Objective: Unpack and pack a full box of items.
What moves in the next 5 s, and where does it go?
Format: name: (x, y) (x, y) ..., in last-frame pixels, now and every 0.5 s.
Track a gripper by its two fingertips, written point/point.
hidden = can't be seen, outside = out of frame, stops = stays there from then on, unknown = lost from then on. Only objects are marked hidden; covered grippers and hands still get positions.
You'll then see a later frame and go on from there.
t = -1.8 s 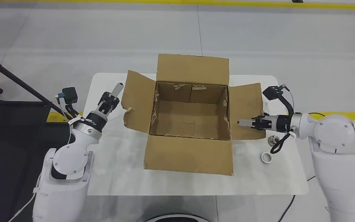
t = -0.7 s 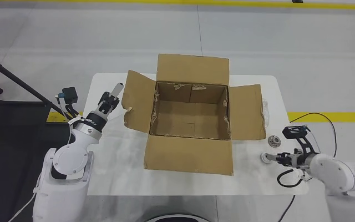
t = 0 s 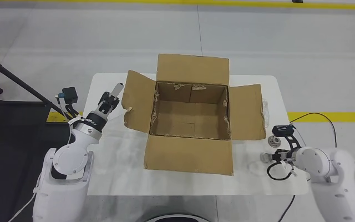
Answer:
metal ring: (267, 158) (267, 158) (266, 158) (265, 124) (251, 93) (199, 101) (182, 114) hidden (183, 117) stops
robot's right gripper: (267, 155)/(279, 155) (265, 155)/(275, 155) (268, 156)/(270, 156) (288, 127)/(289, 127) (253, 90)/(254, 90) (195, 97)/(196, 96) (182, 113)/(182, 112) (179, 116)/(187, 110) (174, 117)/(184, 108) (220, 111)/(236, 102) (278, 133)/(303, 132)

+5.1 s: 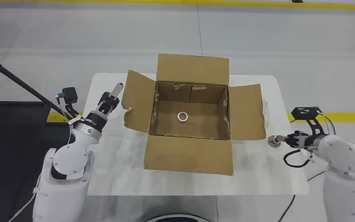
metal flange: (274, 141) (274, 141) (274, 141) (274, 138) (279, 120) (266, 100) (225, 102) (201, 106) (196, 113) (197, 115) (197, 117)
robot's right gripper: (276, 136)/(298, 136) (269, 138)/(285, 137) (267, 139)/(282, 139) (271, 140)/(277, 140) (282, 116)/(289, 116) (267, 99)/(273, 96) (223, 107)/(229, 102) (195, 103)/(200, 99) (193, 113)/(198, 109) (192, 116)/(199, 111) (189, 118)/(199, 109)

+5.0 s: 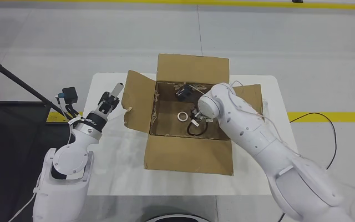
clear plastic bottle: (260, 115) hidden (260, 115) (260, 115) (259, 115) (259, 114) (266, 107) (269, 103) (269, 101) (269, 101) (265, 96)
robot's right gripper: (189, 118)/(199, 109) (207, 112)/(220, 102) (270, 105)/(297, 103) (258, 111)/(288, 112) (247, 115)/(274, 114) (250, 115)/(265, 115) (260, 108)/(266, 108) (263, 102)/(269, 102) (263, 102)/(269, 102) (263, 102)/(269, 102) (270, 94)/(275, 95)

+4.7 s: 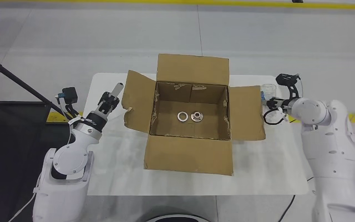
clear plastic bottle: (268, 101) (262, 93) (255, 85) (213, 98) (195, 113) (195, 121) (194, 125) stops
robot's left gripper: (111, 96)/(121, 84) (111, 96)/(121, 84) (111, 96)/(121, 84) (111, 96)/(121, 84) (111, 96)/(121, 84) (111, 96)/(121, 84) (111, 96)/(121, 84) (104, 96)/(114, 85) (124, 99)/(138, 95) (144, 103)/(164, 106) (160, 111)/(183, 115)
robot's right gripper: (263, 101)/(268, 101) (280, 88)/(286, 89) (260, 80)/(267, 78) (200, 99)/(206, 94) (188, 116)/(192, 110) (191, 126)/(194, 120) (187, 136)/(195, 117) (182, 125)/(201, 99) (211, 110)/(239, 90) (228, 107)/(254, 92) (264, 98)/(278, 99)

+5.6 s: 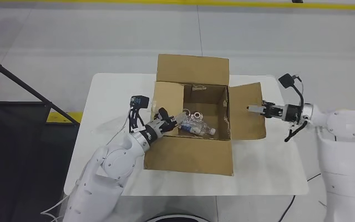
cardboard box: (196, 114) (193, 114) (191, 114) (191, 114) (191, 114) (191, 110) (191, 104) (191, 103) (191, 107) (191, 114) (191, 115)
robot's left gripper: (163, 112)/(187, 114) (161, 109)/(183, 109) (130, 108)/(138, 101) (134, 143)/(137, 142) (147, 158)/(150, 157) (152, 152)/(150, 149) (157, 135)/(147, 126) (157, 116)/(150, 101) (154, 109)/(155, 95) (157, 109)/(163, 97) (164, 108)/(176, 98)
robot's right gripper: (248, 107)/(256, 106) (224, 111)/(229, 103) (199, 116)/(214, 105) (197, 115)/(213, 105) (198, 112)/(215, 104) (229, 73)/(237, 80) (226, 54)/(238, 70) (215, 58)/(227, 74) (226, 56)/(230, 70) (228, 75)/(228, 82) (226, 90)/(224, 97)

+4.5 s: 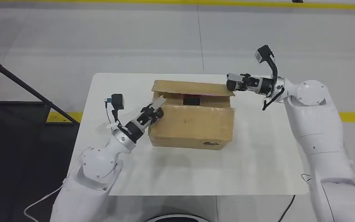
clear tape strip: (123, 118) (123, 118) (123, 118) (123, 118) (123, 118) (122, 115) (118, 105) (119, 91) (139, 84) (160, 82) (174, 80)
robot's left gripper: (157, 109)/(163, 97) (164, 108)/(176, 98) (159, 101)/(167, 90) (127, 100)/(128, 87) (129, 117)/(130, 103) (134, 122)/(129, 101) (119, 103)/(110, 83) (116, 89)/(112, 73) (134, 80)/(136, 66) (159, 81)/(165, 66) (173, 83)/(181, 68)
robot's right gripper: (228, 75)/(228, 82) (226, 90)/(224, 97) (222, 96)/(221, 105) (219, 97)/(220, 106) (219, 97)/(220, 106) (219, 97)/(220, 106) (219, 97)/(220, 106) (218, 97)/(219, 106) (233, 96)/(227, 103) (244, 101)/(235, 107) (243, 104)/(237, 106)

